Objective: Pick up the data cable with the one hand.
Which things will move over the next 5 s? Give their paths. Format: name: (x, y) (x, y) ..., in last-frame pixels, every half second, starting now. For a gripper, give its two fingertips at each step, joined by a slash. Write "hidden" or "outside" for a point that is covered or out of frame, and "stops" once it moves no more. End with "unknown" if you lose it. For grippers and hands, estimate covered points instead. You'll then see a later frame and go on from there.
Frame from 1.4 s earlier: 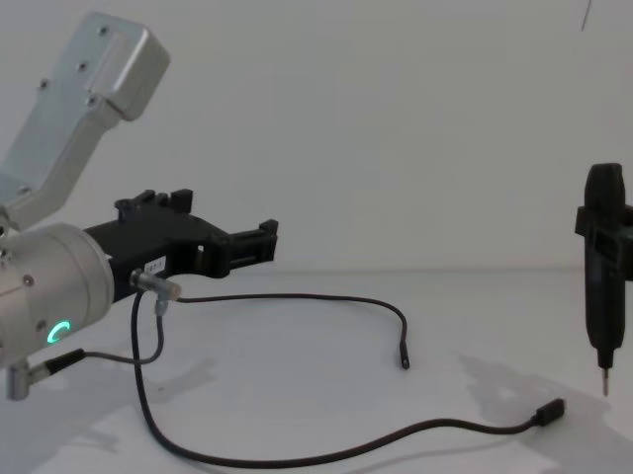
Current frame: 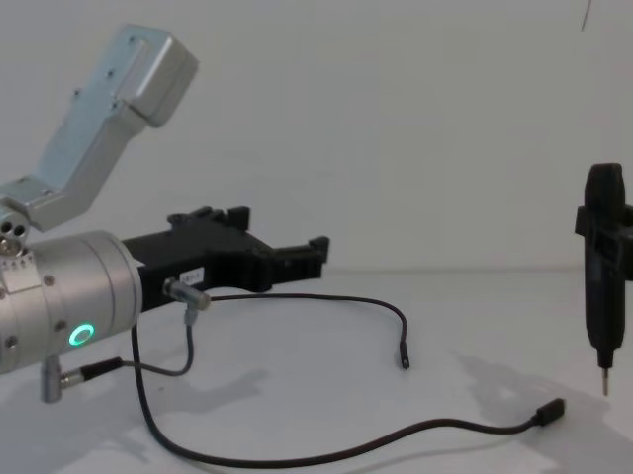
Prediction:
black data cable: (316, 387) (316, 387) (316, 387) (316, 387) (316, 387) (316, 387) (304, 376) (285, 357) (263, 336) (256, 326) (254, 324)
black test pen screwdriver: (604, 267) (604, 267) (604, 267) (604, 267) (604, 267) (604, 267) (604, 267) (604, 266) (595, 257) (552, 221) (510, 199)
left gripper: (320, 254)/(239, 220) (368, 302)/(296, 266) (402, 375)/(341, 332) (417, 422)/(367, 378) (427, 442)/(386, 404) (437, 461)/(405, 429) (415, 432)/(399, 415) (384, 392)/(377, 385) (351, 346)/(345, 339) (345, 328)/(339, 321) (343, 323)/(337, 316)
right gripper: (584, 221)/(623, 218) (584, 221)/(623, 218) (584, 221)/(623, 218) (584, 221)/(623, 218) (584, 221)/(623, 218) (584, 221)/(623, 218) (584, 221)/(623, 218) (583, 221)/(623, 218) (575, 212)/(615, 210) (537, 177)/(579, 177) (497, 157)/(536, 159)

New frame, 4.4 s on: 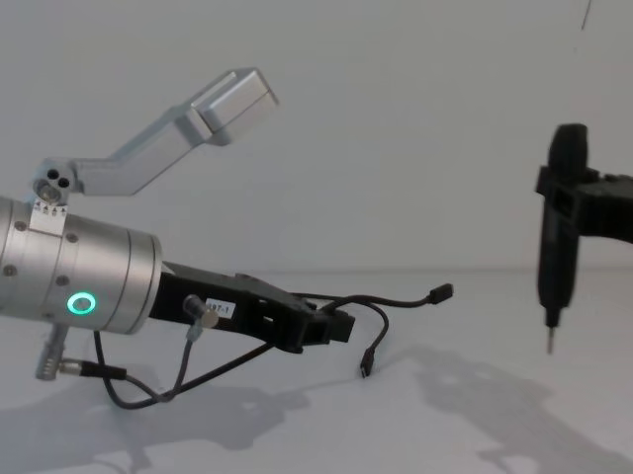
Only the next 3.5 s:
black test pen screwdriver: (561, 225) (518, 204) (484, 186) (480, 184) (478, 193) (478, 195) (478, 189) (478, 186)
right gripper: (545, 181)/(587, 181) (505, 161)/(545, 163) (473, 145)/(510, 148) (471, 145)/(505, 148) (469, 155)/(503, 159) (469, 156)/(503, 160) (470, 149)/(505, 153) (470, 145)/(505, 150)

